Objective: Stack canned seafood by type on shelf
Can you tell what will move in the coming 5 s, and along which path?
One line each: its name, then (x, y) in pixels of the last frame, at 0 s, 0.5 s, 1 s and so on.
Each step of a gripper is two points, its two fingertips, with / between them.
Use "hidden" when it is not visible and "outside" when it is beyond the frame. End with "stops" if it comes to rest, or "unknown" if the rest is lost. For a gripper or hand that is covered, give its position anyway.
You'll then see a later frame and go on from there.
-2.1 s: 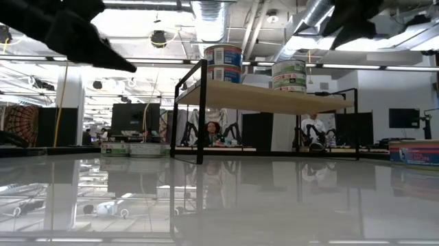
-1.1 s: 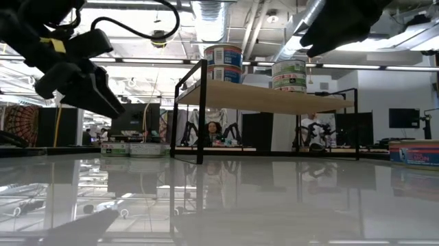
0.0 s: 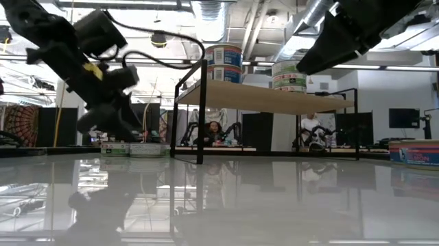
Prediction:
green-labelled tuna can: (147, 150) (147, 150) (144, 146) (144, 144) (151, 151) (151, 151) (140, 148) (87, 138) (46, 135) (46, 135) (69, 136)
robot's left gripper: (139, 127)/(134, 139) (137, 143)/(133, 152) (131, 151)/(131, 151) (120, 158)/(120, 158) (130, 133)/(130, 133) (142, 134)/(136, 144) (132, 150)/(128, 154) (99, 140)/(99, 140) (96, 98)/(89, 98) (78, 101)/(64, 103) (68, 126)/(57, 128)
robot's right gripper: (297, 69)/(305, 72) (296, 67)/(304, 71) (296, 61)/(304, 67) (296, 60)/(304, 67) (297, 59)/(305, 66) (294, 48)/(302, 58) (293, 46)/(300, 56) (292, 44)/(300, 56) (290, 41)/(298, 54) (291, 37)/(298, 52) (292, 36)/(298, 50)

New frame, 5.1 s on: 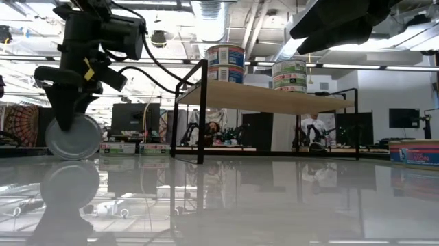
green-labelled tuna can: (73, 137) (124, 90) (174, 43) (217, 6) (230, 3) (233, 1) (239, 2) (250, 8) (270, 22) (289, 36) (290, 47)
robot's left gripper: (69, 126)/(59, 128) (61, 112)/(52, 107) (140, 23)/(128, 10) (212, 7)/outside (221, 3)/outside (222, 0)/outside (221, 7)/outside outside (192, 5)/(181, 1) (192, 7)/(180, 3) (191, 12)/(179, 9)
robot's right gripper: (292, 36)/(298, 50) (293, 35)/(299, 49) (280, 16)/(287, 36) outside/(269, 5) outside/(258, 15) outside outside outside (284, 18)/(289, 28) (281, 25)/(285, 35) (278, 43)/(281, 52)

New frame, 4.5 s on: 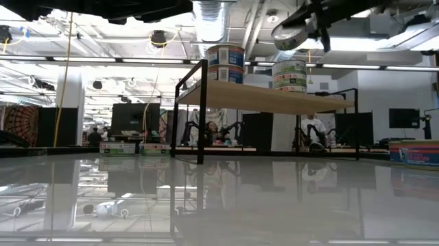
green-labelled tuna can: (289, 36) (290, 47) (290, 54) stops
blue and pink salmon can: (426, 154) (426, 154) (426, 154) (426, 154) (426, 154) (426, 154) (426, 154) (426, 154) (416, 155) (387, 155) (359, 155)
robot's left gripper: (192, 7)/(180, 3) (191, 12)/(179, 9) (191, 12)/(179, 9) (191, 14)/(178, 12) (188, 24)/(170, 24) (165, 51)/(147, 51) (164, 55)/(149, 54) stops
robot's right gripper: (281, 25)/(285, 35) (278, 43)/(281, 52) (281, 50)/(289, 66) (284, 45)/(293, 60) (308, 41)/(318, 54) (331, 48)/(340, 63) (411, 127)/(424, 121) (435, 156)/(435, 142) (416, 152)/(416, 148) (372, 156)/(373, 154) (339, 137)/(339, 134)

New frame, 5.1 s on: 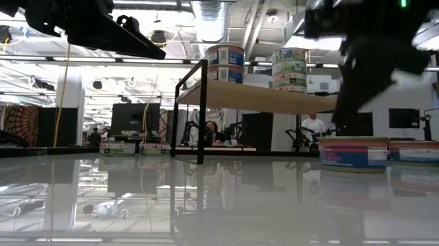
blue and pink salmon can: (353, 154) (353, 154) (353, 154) (346, 148) (338, 141) (336, 138) (342, 138) (343, 139) (344, 139) (340, 122) (333, 93)
robot's left gripper: (164, 56)/(149, 53) (163, 57)/(147, 50) (163, 56)/(147, 50) (163, 57)/(147, 50) (162, 58)/(146, 51) (159, 54)/(137, 41) (142, 49)/(112, 30) (141, 56)/(110, 38) (140, 57)/(109, 39) (139, 61)/(108, 44) (139, 62)/(108, 44)
robot's right gripper: (335, 123)/(335, 121) (352, 125)/(348, 120) (363, 142)/(355, 134) (358, 149)/(358, 148) (360, 140)/(358, 139) (344, 72)/(323, 77) (341, 81)/(308, 95) (359, 88)/(314, 100) (353, 104)/(302, 112) (379, 123)/(332, 130) (379, 126)/(346, 132)

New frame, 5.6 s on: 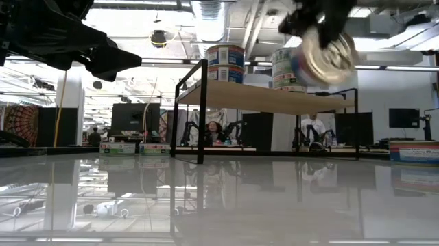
blue and pink salmon can: (324, 58) (295, 27) (254, 7) hidden hidden hidden hidden hidden hidden (219, 6) (223, 32)
robot's left gripper: (139, 62)/(109, 43) (140, 60)/(109, 42) (152, 38)/(136, 35) outside outside outside outside outside outside outside/(211, 10) (221, 26)/(215, 43)
robot's right gripper: (332, 45)/(315, 58) (297, 16)/(291, 30) outside/(258, 5) outside outside outside outside outside outside outside outside

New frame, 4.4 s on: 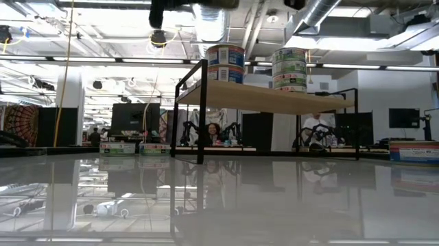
blue and pink salmon can: (218, 0) (223, 32) (223, 32) (224, 33) (225, 35) (227, 38) stops
green-labelled tuna can: (117, 149) (117, 149) (117, 149) (117, 149) (117, 149) (117, 149) (117, 149) (117, 149) (117, 149) (118, 149) (106, 143)
robot's left gripper: outside (221, 26)/(215, 42) (221, 27)/(215, 44) (224, 18)/(216, 43) (226, 12)/(218, 39) outside/(194, 5) (149, 63)/(143, 59) (119, 108)/(118, 114) (120, 128)/(119, 133) (110, 144)/(107, 149) (89, 148)/(89, 148)
robot's right gripper: outside outside outside/(268, 1) outside/(267, 1) outside/(267, 0) outside outside/(259, 10) (262, 5)/(270, 23) outside/(274, 11) stops

